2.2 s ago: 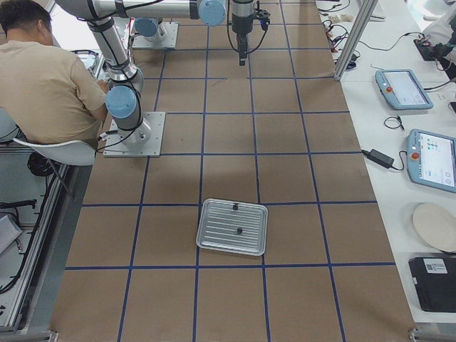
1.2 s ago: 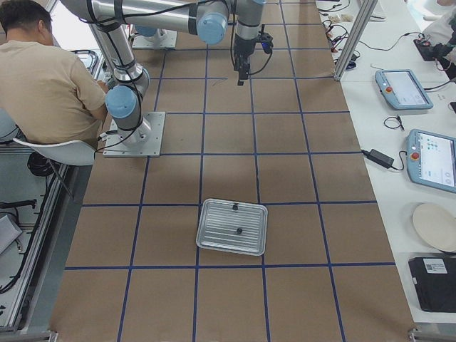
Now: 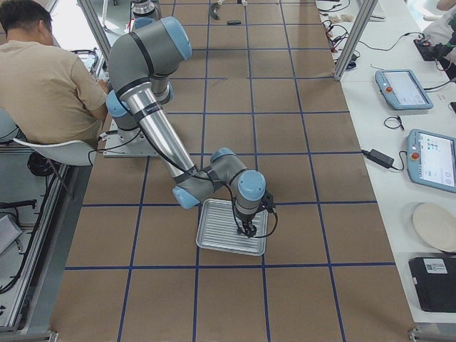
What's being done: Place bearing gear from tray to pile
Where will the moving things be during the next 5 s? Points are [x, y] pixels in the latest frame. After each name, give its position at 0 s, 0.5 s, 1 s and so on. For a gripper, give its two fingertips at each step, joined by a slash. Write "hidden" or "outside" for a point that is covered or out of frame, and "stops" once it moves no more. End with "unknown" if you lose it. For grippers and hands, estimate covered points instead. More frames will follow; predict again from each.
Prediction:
small black bearing gear: [239, 230] [242, 226] [246, 223] [249, 219] [245, 163] [241, 105] [238, 89] [235, 84] [232, 79] stops
robot's left gripper: outside/[238, 5] outside/[238, 5] outside/[238, 5] outside/[238, 5] outside/[238, 5] outside/[238, 5] outside/[238, 4] outside/[238, 4] outside/[238, 7] [236, 16]/[235, 25] [231, 38]/[228, 48]
robot's right gripper: [238, 215]/[246, 234] [235, 220]/[242, 236] [236, 226]/[239, 233] [242, 214]/[244, 220] [252, 150]/[254, 154] [242, 97]/[242, 100] [230, 70]/[230, 73] [232, 68]/[230, 73] [249, 66]/[248, 78] [259, 99]/[267, 113] [250, 149]/[264, 166]

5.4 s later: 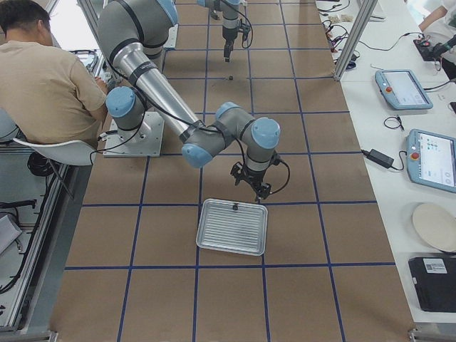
small black bearing gear: [231, 78] [231, 78] [231, 78] [231, 78] [238, 67] [246, 56] hidden hidden hidden hidden hidden
small black bearing gear: [235, 207] [235, 207] [235, 207] [235, 207] [238, 202] [241, 197] [245, 169] [251, 117] [246, 87] [235, 72] [233, 72]
robot's left gripper: [229, 50]/[226, 60] [232, 62]/[229, 72] [233, 68]/[229, 78] [232, 70]/[228, 80] [231, 75]/[230, 78] [238, 67]/[237, 70] [255, 34]/[255, 36] [254, 8]/[254, 11] [243, 3]/[243, 5] [237, 7]/[237, 9] [233, 13]/[233, 15]
robot's right gripper: [239, 182]/[257, 197] [233, 204]/[252, 215] [227, 204]/[247, 212] [228, 205]/[246, 212] [229, 206]/[241, 211] [230, 209]/[234, 211] [245, 173]/[249, 176] [254, 115]/[257, 117] [243, 79]/[244, 81] [232, 69]/[233, 72] [237, 66]/[238, 74]

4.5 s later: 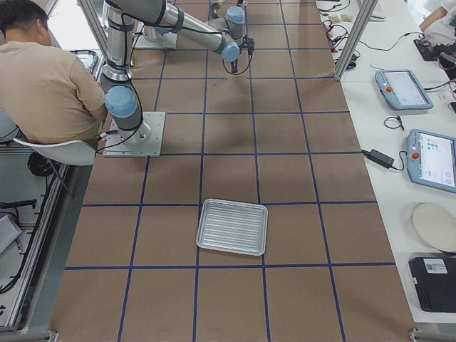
robot's left gripper: [236, 8]/[236, 9] [232, 13]/[232, 15] [230, 15]/[230, 17] [231, 8]/[231, 15] [245, 8]/[245, 17] [246, 28]/[246, 38] [239, 47]/[238, 57] [235, 64]/[234, 73] [231, 71]/[229, 79] [229, 75]/[228, 78] [232, 72]/[231, 74]
robot's right gripper: [232, 69]/[232, 72] [238, 66]/[239, 75] [251, 64]/[256, 77] [254, 48]/[261, 61] [255, 46]/[261, 59] [249, 43]/[256, 56] [241, 49]/[247, 62] stops

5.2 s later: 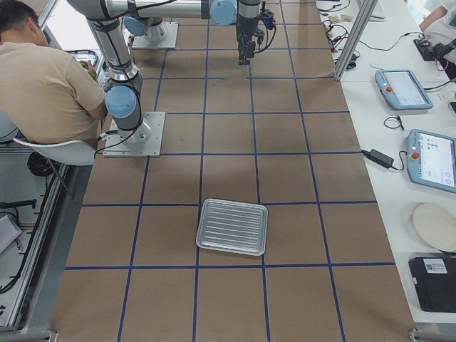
robot's left gripper: [238, 63]/[238, 66] [250, 26]/[249, 28] [242, 7]/[242, 9] [232, 8]/[232, 9] [229, 12]/[229, 14] [228, 12]/[228, 14] [229, 9]/[228, 13] [231, 4]/[230, 10] outside/[236, 6] outside/[240, 4] outside/[235, 6]

